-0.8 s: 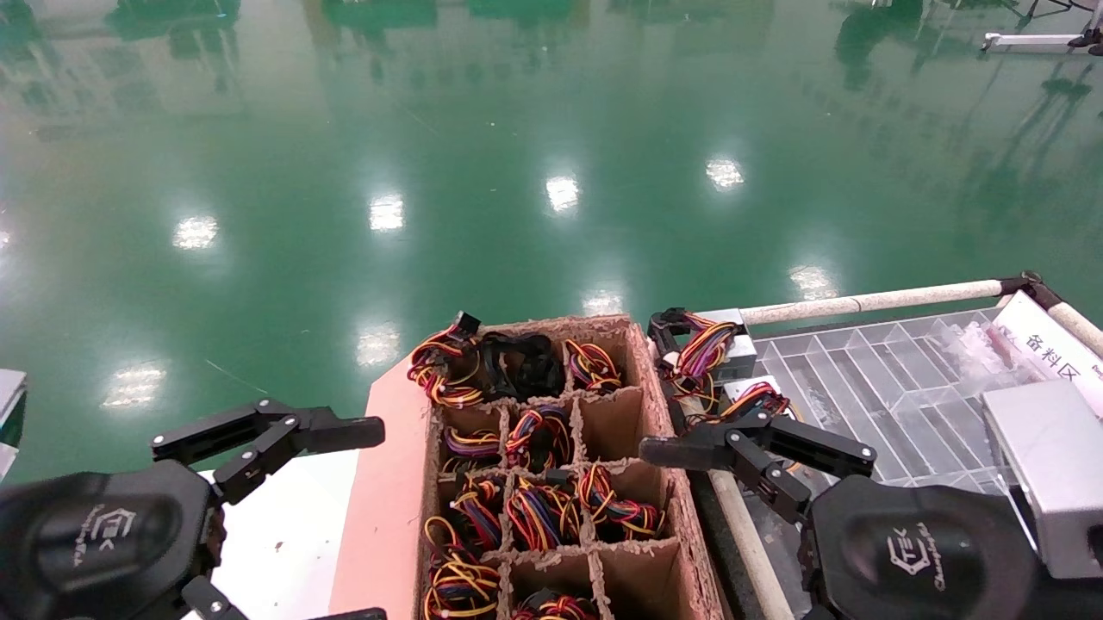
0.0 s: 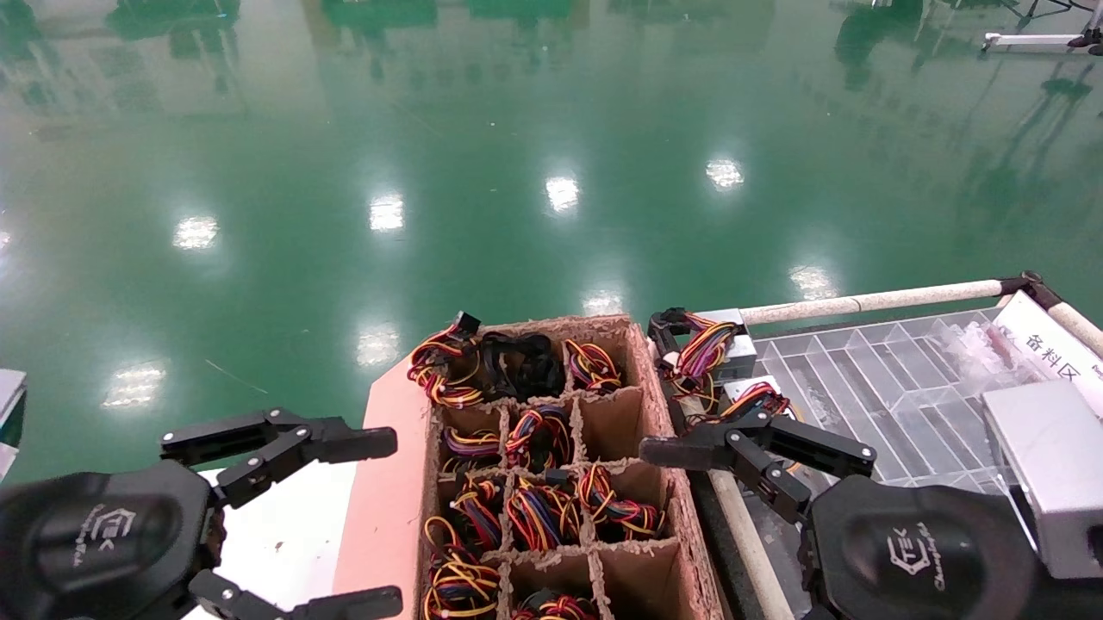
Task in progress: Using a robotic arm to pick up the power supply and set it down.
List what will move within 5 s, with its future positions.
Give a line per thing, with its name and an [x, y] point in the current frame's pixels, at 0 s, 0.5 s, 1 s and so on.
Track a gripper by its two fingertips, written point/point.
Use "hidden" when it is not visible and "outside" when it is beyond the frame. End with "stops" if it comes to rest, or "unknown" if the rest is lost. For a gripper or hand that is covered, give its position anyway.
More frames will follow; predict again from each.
power supply with coloured cables: [620, 510] [620, 510] [620, 510] [620, 510] [620, 510] [620, 510] [620, 510] [615, 489] [710, 328] [863, 172] [958, 420]
left gripper: [395, 441]/[400, 599] [408, 471]/[411, 555] [415, 497]/[417, 520] [415, 501]/[417, 515] [415, 495]/[418, 523] [411, 468]/[416, 555] [395, 442]/[399, 598] [384, 432]/[386, 614] stops
right gripper: [641, 449]/[634, 618] [640, 451]/[633, 618] [658, 449]/[641, 609] [650, 457]/[642, 588] [633, 460]/[631, 564] [613, 472]/[610, 538] [615, 499]/[613, 518] [611, 454]/[611, 465] [733, 245]/[734, 257] [917, 64]/[920, 77] [986, 296]/[989, 310]

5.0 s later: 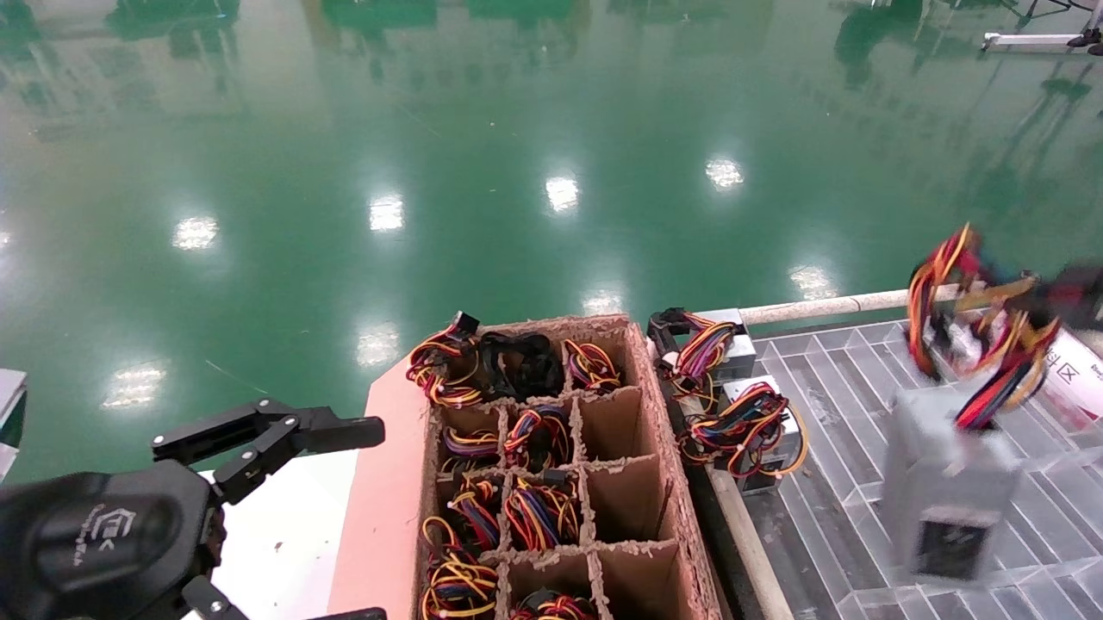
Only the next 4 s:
power supply with coloured cables: [958, 420] [857, 487] [847, 490] [837, 493] [830, 497] [829, 503] [800, 528] [790, 535] [789, 536]
right gripper: [986, 296]/[989, 310] [896, 419]/[896, 431] [888, 424]/[889, 436] [880, 429]/[882, 441] [877, 432]/[878, 448] [881, 432]/[879, 458] [849, 350]/[834, 424] [802, 340]/[781, 456] [750, 368]/[730, 509]

